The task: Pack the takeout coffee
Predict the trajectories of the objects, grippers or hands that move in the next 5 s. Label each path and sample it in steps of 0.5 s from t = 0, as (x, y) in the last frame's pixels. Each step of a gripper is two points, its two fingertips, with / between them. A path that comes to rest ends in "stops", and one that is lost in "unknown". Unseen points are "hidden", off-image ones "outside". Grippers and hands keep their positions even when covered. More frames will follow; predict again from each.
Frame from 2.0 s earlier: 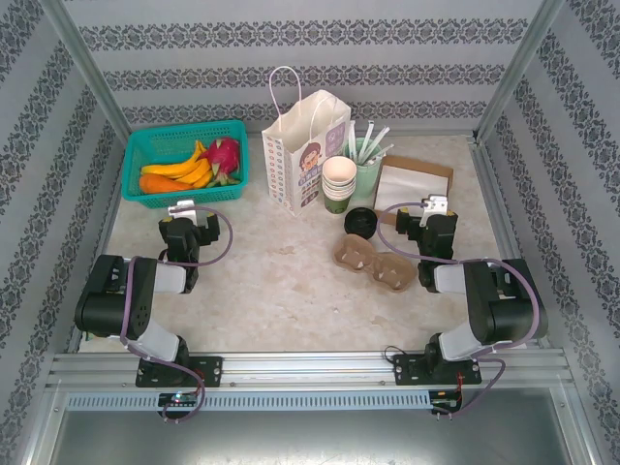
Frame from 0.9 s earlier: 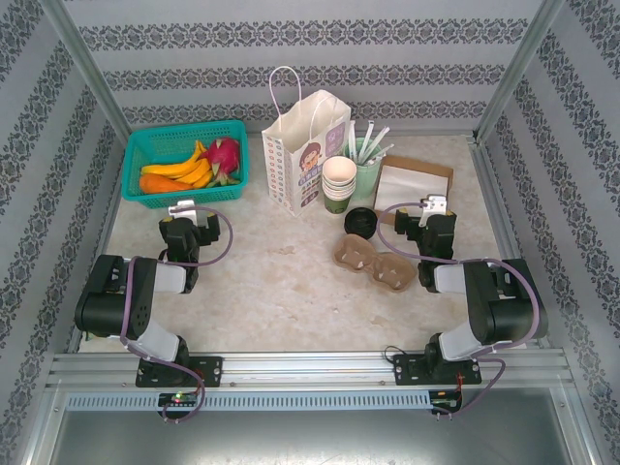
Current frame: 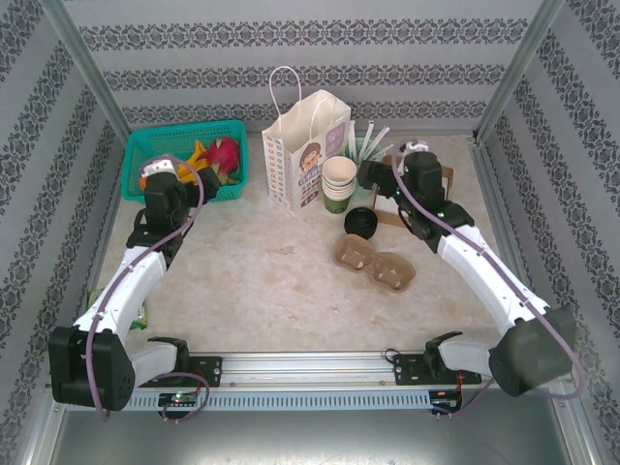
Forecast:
green paper cup: (338, 177) (338, 177) (338, 177) (338, 177) (338, 177) (338, 177) (339, 172) (338, 169) (329, 174) (314, 195) (302, 221)
robot's left gripper: (175, 185)/(207, 171) (208, 184)/(235, 173) (227, 186)/(251, 179) (226, 187)/(252, 181) (228, 189)/(253, 183) (258, 196)/(280, 203) (263, 197)/(284, 209) (262, 189)/(285, 198) (258, 180)/(283, 177) (232, 209)/(259, 193) (236, 245)/(265, 230)
robot's right gripper: (367, 165)/(401, 172) (350, 171)/(375, 180) (352, 170)/(365, 174) (351, 170)/(359, 172) (350, 172)/(358, 174) (355, 172)/(356, 172) (356, 169)/(356, 170) (359, 160)/(359, 160) (356, 154)/(357, 154) (336, 193)/(336, 193) (318, 217)/(319, 217)

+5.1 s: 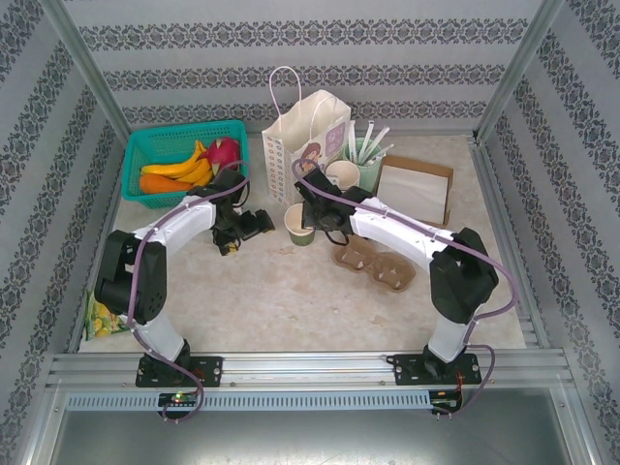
black plastic lid: hidden hidden hidden (360, 222) (360, 222) (360, 222) (360, 222) (361, 220) (363, 208) (356, 195) (343, 198)
robot's left gripper: (238, 248)/(268, 233) (239, 250)/(268, 234) (241, 249)/(270, 234) (237, 239)/(267, 224) (250, 225)/(280, 215) (266, 214)/(296, 213) (262, 211)/(292, 213) (262, 209)/(292, 211) (261, 209)/(292, 211) (281, 176)/(311, 186) (311, 180)/(324, 198)
robot's right gripper: (317, 217)/(318, 217) (316, 219)/(317, 219) (313, 222)/(317, 222) (326, 211)/(345, 214) (373, 213)/(389, 218) (370, 222)/(382, 225) (369, 216)/(378, 217) (373, 219)/(378, 220) (378, 210)/(382, 210) (372, 194)/(375, 193) (351, 188)/(353, 187)

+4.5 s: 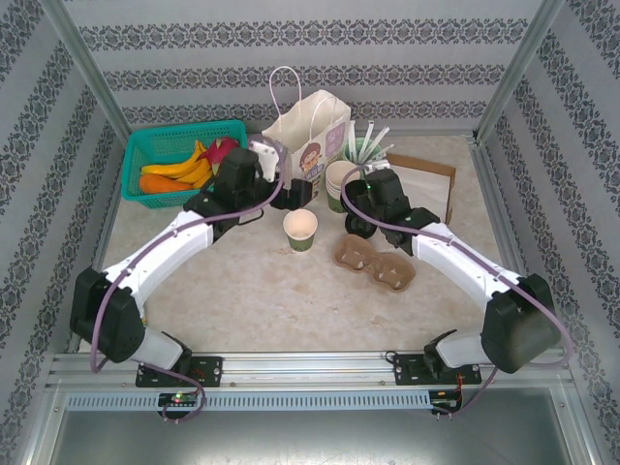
black plastic lid: (356, 195) (343, 198) (330, 202) (327, 202) (325, 201) (327, 187) (325, 152) (322, 123) (323, 117) (326, 115) (327, 113)
robot's left gripper: (280, 177)/(310, 187) (310, 180)/(324, 198) (318, 184)/(325, 194) (316, 182)/(322, 190) (317, 185)/(322, 191) (320, 183)/(322, 185) (315, 147)/(317, 146) (316, 127)/(316, 125) (318, 126)/(318, 124) (320, 122)/(320, 121) (322, 122)/(323, 120)
robot's right gripper: (372, 194)/(375, 194) (352, 188)/(354, 187) (340, 185)/(341, 184) (337, 188)/(339, 186) (337, 187)/(338, 185) (332, 186)/(343, 177) (349, 165)/(382, 162) (317, 153)/(343, 147) (318, 131)/(341, 128) (327, 124)/(342, 123) (328, 122)/(335, 122)

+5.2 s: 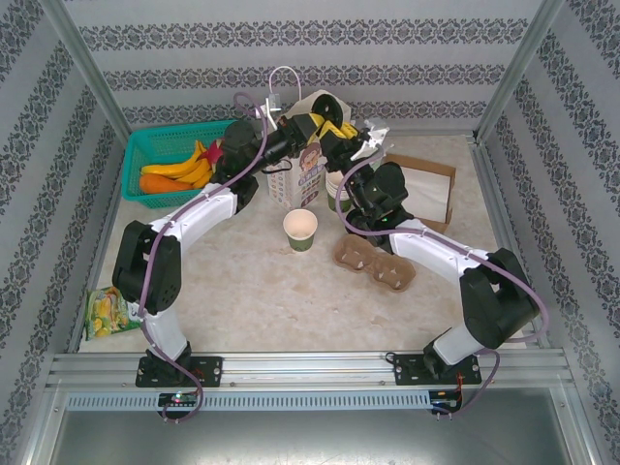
black plastic lid: (326, 113) (330, 117) (327, 128) (300, 160) (294, 168) (289, 177) (284, 186) (282, 188) (281, 188) (278, 185) (278, 191)
robot's left gripper: (322, 121)/(323, 120) (313, 131)/(318, 127) (272, 133)/(289, 126) (254, 140)/(281, 144) (254, 164)/(275, 172) (260, 169)/(274, 177) (265, 175)/(272, 179) (265, 176)/(274, 181) (269, 182)/(276, 185) (268, 183)/(271, 184) (268, 180)/(268, 180)
robot's right gripper: (328, 123)/(335, 122) (351, 117)/(358, 115) (330, 140)/(336, 133) (304, 166)/(303, 161) (297, 174)/(294, 171) (289, 191)/(285, 189) (285, 187)/(281, 185) (281, 189)/(278, 187) (279, 186)/(277, 185) (276, 182)/(275, 180) (276, 180)/(275, 179)

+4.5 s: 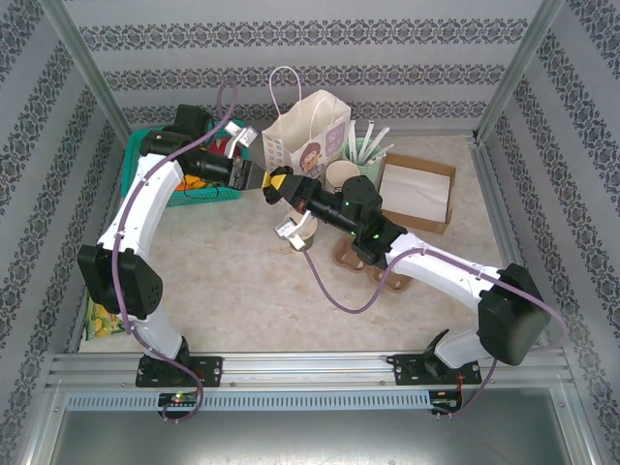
black plastic lid: (278, 185) (278, 191) (277, 198) (278, 204) (286, 209) (294, 215) (299, 219) stops
robot's left gripper: (268, 183)/(272, 184) (268, 180)/(268, 180) (256, 173)/(256, 173) (262, 198)/(262, 198) (276, 214)/(276, 214) (284, 214)/(284, 214) (286, 214)/(286, 214) (287, 216)/(287, 216) stops
robot's right gripper: (276, 182)/(275, 180) (276, 180)/(275, 179) (292, 209)/(284, 180) (293, 204)/(327, 182) (319, 209)/(350, 218) (307, 208)/(333, 221) (303, 209)/(324, 223) (299, 208)/(319, 223) (298, 209)/(318, 224) (303, 208)/(323, 223) (319, 212)/(331, 221)

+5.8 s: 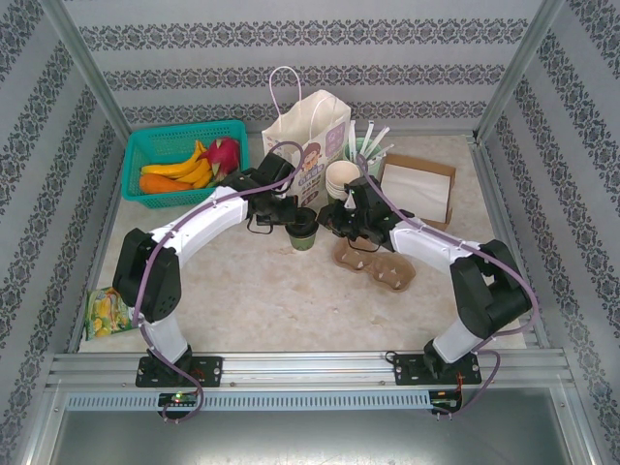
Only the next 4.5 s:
green paper cup: (301, 230) (301, 230) (302, 230) (301, 231) (300, 233) (302, 240) stops
black plastic lid: (302, 223) (302, 223) (302, 223) (300, 224) (299, 226) (301, 233) (303, 235) stops
robot's right gripper: (317, 220)/(321, 222) (318, 220)/(321, 223) (319, 224)/(323, 226) (317, 223)/(323, 226) (318, 224)/(325, 228) (314, 222)/(323, 228) (308, 222)/(319, 230) (314, 220)/(324, 228) (311, 221)/(319, 228) (301, 218)/(311, 226)

